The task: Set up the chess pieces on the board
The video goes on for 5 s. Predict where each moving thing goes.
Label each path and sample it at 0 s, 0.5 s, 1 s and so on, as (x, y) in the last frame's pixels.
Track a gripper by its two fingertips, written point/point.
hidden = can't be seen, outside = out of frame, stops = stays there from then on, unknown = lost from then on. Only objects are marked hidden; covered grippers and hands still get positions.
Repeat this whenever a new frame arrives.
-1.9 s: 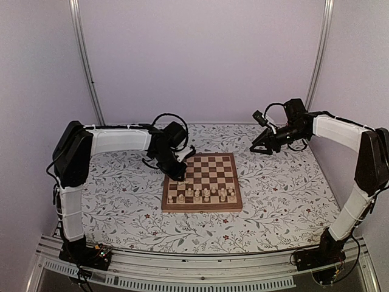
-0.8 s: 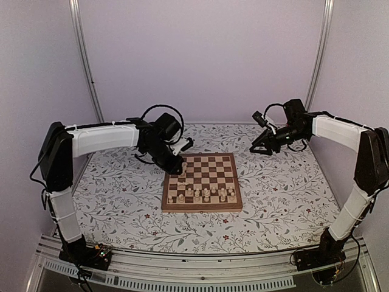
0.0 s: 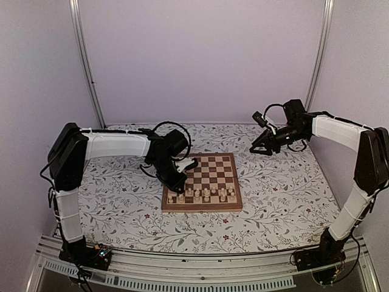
white bishop: hidden hidden (183, 183) hidden hidden hidden (184, 162) (188, 160) (193, 156) (194, 156) (197, 155)
robot's left gripper: (180, 191)/(182, 193) (179, 192)/(183, 195) (180, 181)/(185, 185) (178, 180)/(183, 185) (177, 181)/(182, 186) (179, 183)/(182, 187) (178, 174)/(180, 177) (185, 159)/(187, 161) (192, 158)/(194, 160) (192, 156)/(194, 158) (186, 155)/(192, 161)
robot's right gripper: (251, 151)/(253, 145) (251, 151)/(253, 145) (251, 151)/(253, 145) (251, 151)/(253, 146) (251, 152)/(253, 146) (251, 152)/(253, 147) (246, 151)/(248, 146) (213, 142)/(214, 138) (196, 151)/(198, 148) (195, 154)/(196, 153) (197, 154)/(197, 153)

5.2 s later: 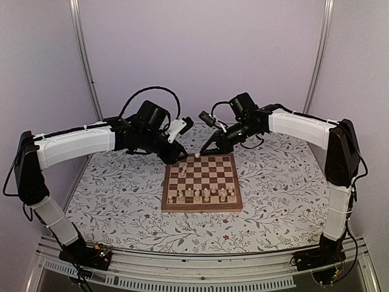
white bishop: (199, 155) (217, 168) (217, 178) (216, 186) (216, 195) (215, 198) stops
robot's left gripper: (180, 150)/(187, 157) (170, 128)/(180, 135) (155, 123)/(166, 129) (156, 123)/(167, 129) (156, 125)/(167, 131) (157, 127)/(168, 133) (162, 134)/(173, 140) (173, 165)/(181, 168) (178, 171)/(187, 174) (182, 173)/(186, 174) (181, 171)/(184, 173)
robot's right gripper: (202, 153)/(202, 152) (218, 166)/(219, 164) (215, 189)/(215, 186) (216, 196)/(215, 193) (216, 199)/(215, 195) (216, 201)/(216, 196) (219, 195)/(219, 185) (241, 176)/(243, 165) (239, 177)/(241, 166) (238, 176)/(240, 166) (232, 152)/(236, 143)

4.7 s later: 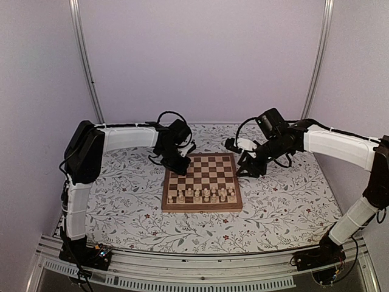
white pawn: hidden (196, 157) (198, 157) (200, 159) (202, 160) (200, 162) (192, 165) (178, 172) (184, 178) stops
robot's left gripper: (182, 173)/(185, 174) (185, 164)/(187, 165) (197, 163)/(199, 165) (199, 166)/(201, 168) (199, 166)/(201, 167) (194, 167)/(195, 169) (154, 149)/(156, 150) (146, 151)/(149, 151) (149, 151)/(151, 151) (176, 164)/(178, 165) (190, 170)/(191, 170)
robot's right gripper: (237, 175)/(239, 164) (224, 148)/(227, 142) (210, 148)/(212, 148) (206, 155)/(206, 156) (206, 156)/(206, 156) (207, 157)/(207, 157) (190, 162)/(191, 161) (179, 173)/(179, 171) (181, 181)/(184, 174) (196, 163)/(196, 151) (197, 170)/(194, 156)

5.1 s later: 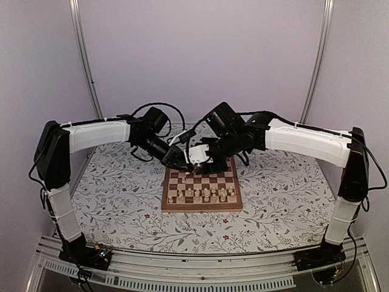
white bishop: (190, 172) (190, 175) (191, 175) (197, 159) (201, 149) (202, 150) (202, 150) (205, 150) (194, 170) (190, 195) (190, 198)
robot's left gripper: (191, 171)/(192, 171) (192, 173)/(193, 173) (185, 166)/(187, 167) (182, 144)/(187, 154) (194, 142)/(198, 151) (203, 143)/(205, 148) (204, 145)/(206, 150) (204, 146)/(205, 148) (195, 161)/(196, 163) (190, 189)/(191, 191) (190, 192)/(191, 195)
robot's right gripper: (197, 174)/(193, 160) (194, 176)/(192, 169) (195, 177)/(194, 174) (204, 155)/(204, 153) (203, 156)/(202, 155) (203, 157)/(202, 155) (203, 157)/(202, 155) (205, 159)/(201, 153) (237, 152)/(236, 138) (241, 161)/(242, 146) (241, 162)/(243, 147)

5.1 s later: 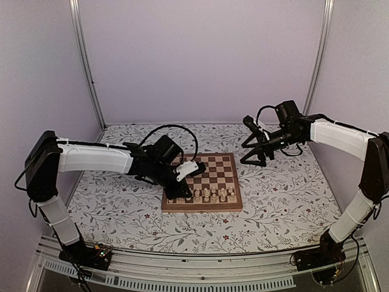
white pawn: hidden hidden hidden hidden (184, 180) (184, 180) (184, 180) hidden hidden (171, 190) (171, 192)
robot's left gripper: (189, 194)/(191, 196) (189, 194)/(191, 197) (190, 195)/(191, 198) (190, 194)/(192, 198) (188, 170)/(192, 177) (180, 173)/(185, 179) (182, 176)/(186, 180) (183, 179)/(185, 181) (175, 177)/(177, 179) (171, 187)/(172, 189) (171, 191)/(173, 193)

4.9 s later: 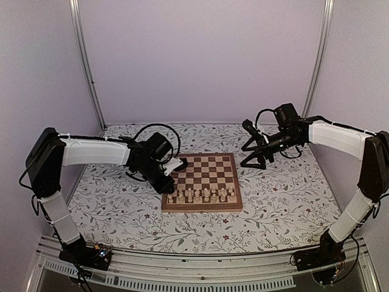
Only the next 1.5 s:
robot's left gripper: (171, 191)/(173, 192) (171, 190)/(174, 194) (167, 148)/(174, 153) (138, 116)/(158, 125)
robot's right gripper: (241, 165)/(242, 150) (241, 165)/(243, 150) (261, 130)/(274, 116) (280, 122)/(301, 115)

